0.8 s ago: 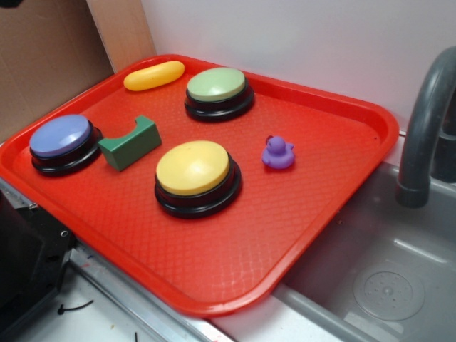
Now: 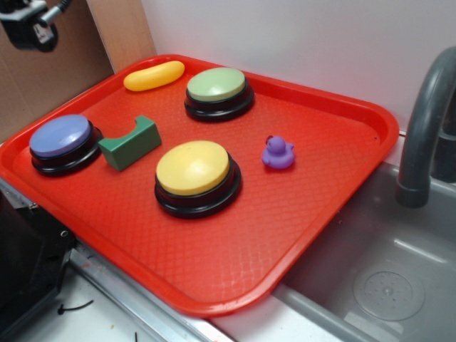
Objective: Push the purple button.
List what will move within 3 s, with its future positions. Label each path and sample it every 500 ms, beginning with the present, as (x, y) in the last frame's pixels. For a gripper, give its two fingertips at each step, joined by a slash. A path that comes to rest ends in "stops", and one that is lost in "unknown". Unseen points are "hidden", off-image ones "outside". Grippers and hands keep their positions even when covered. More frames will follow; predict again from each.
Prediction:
robot's right gripper: outside/(45, 45) (36, 107)/(82, 107) (51, 122)/(91, 126) (59, 124)/(98, 131) (39, 115)/(79, 124) (25, 96)/(67, 105) (15, 84)/(58, 94)

